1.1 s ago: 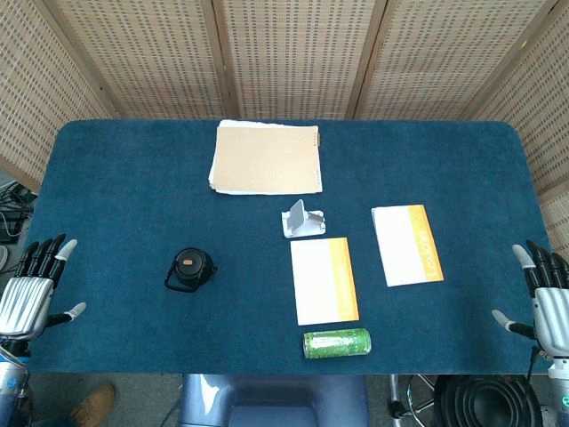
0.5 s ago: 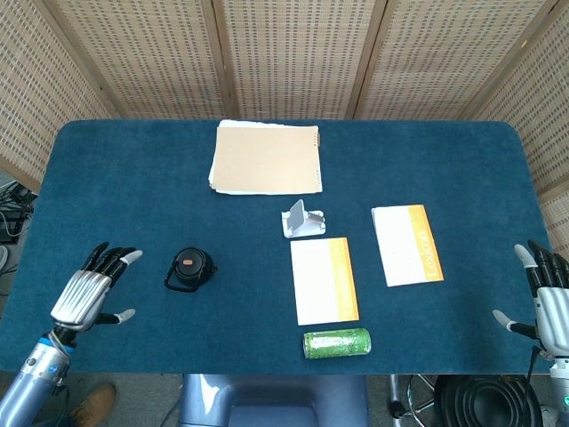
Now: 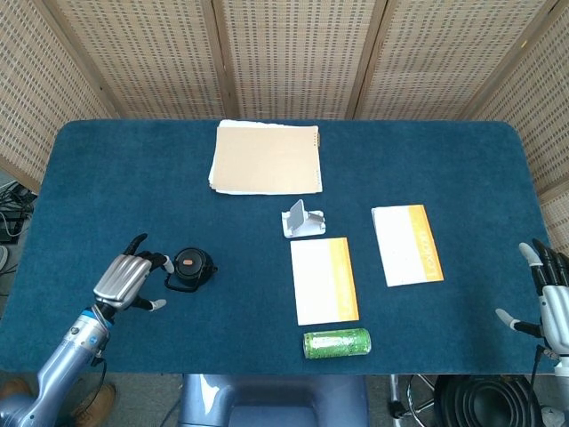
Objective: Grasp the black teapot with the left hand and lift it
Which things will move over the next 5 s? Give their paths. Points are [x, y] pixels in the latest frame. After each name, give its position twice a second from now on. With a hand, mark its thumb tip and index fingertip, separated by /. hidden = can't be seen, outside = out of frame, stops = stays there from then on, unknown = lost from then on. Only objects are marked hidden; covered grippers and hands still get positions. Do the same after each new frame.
black teapot: [191, 270] [191, 270] [191, 270] [191, 270] [191, 270] [191, 270] [189, 273] [185, 281] [174, 286] [161, 279] [161, 269]
left robot hand: [165, 302]/[172, 270] [181, 304]/[188, 275] [185, 310]/[192, 281] [185, 313]/[192, 286] [184, 318]/[191, 291] [184, 319]/[190, 294] [183, 317]/[179, 299] [182, 309]/[165, 299] [182, 292]/[154, 287] [178, 275]/[145, 277] [168, 257]/[147, 274]

